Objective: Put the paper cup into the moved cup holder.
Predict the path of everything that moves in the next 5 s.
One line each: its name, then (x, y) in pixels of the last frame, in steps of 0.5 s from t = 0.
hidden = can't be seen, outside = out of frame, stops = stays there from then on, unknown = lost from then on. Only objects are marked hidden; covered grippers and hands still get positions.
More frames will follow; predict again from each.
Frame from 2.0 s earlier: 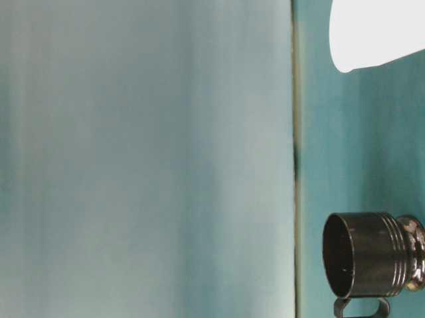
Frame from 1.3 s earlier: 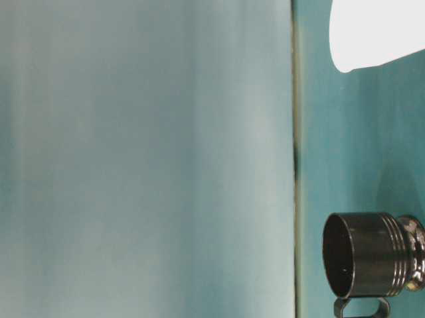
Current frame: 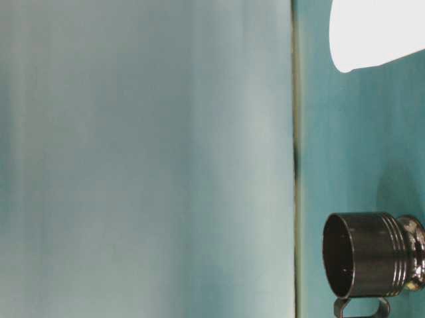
dark metal cup holder with handle: (374, 257) (374, 257) (374, 257) (374, 257) (374, 256) (372, 251) (358, 238) (314, 185) (361, 143) (383, 143) (394, 142)
robot's left gripper: outside outside outside (361, 317) (360, 314) (354, 307) (346, 302) (296, 254) (340, 214) (373, 212) (378, 207)

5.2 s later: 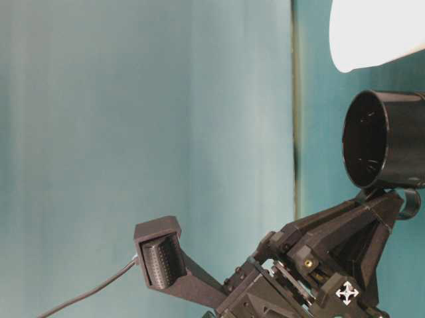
white paper cup: (376, 26) (376, 26) (376, 26) (376, 26) (376, 26) (376, 26) (376, 26) (376, 26) (376, 27) (376, 30) (354, 33)
robot's left gripper: (383, 210) (383, 211) (362, 237) (322, 291) outside outside stops
robot's right gripper: outside outside outside outside outside outside outside (315, 7) (353, 10) (351, 21) (350, 20)

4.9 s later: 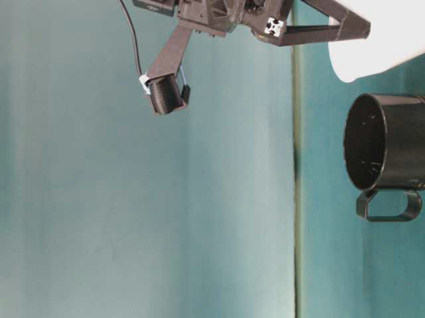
white paper cup: (376, 32) (293, 36) (237, 84) (286, 124) (316, 149) (326, 143) (330, 141) (340, 140) (353, 141) (359, 142) (359, 142)
robot's right gripper: (350, 24) (269, 23) (215, 69) (251, 110) (290, 126) (299, 119) (298, 120) (299, 121) (299, 121) (261, 124) (208, 88)

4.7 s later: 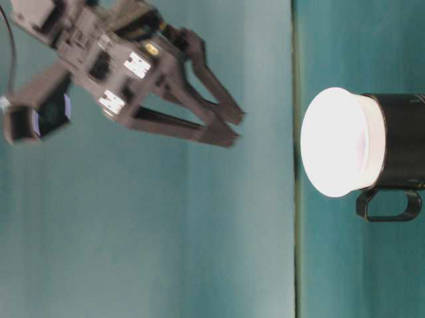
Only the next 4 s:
robot's right gripper: (230, 115) (203, 80) (197, 86) stops

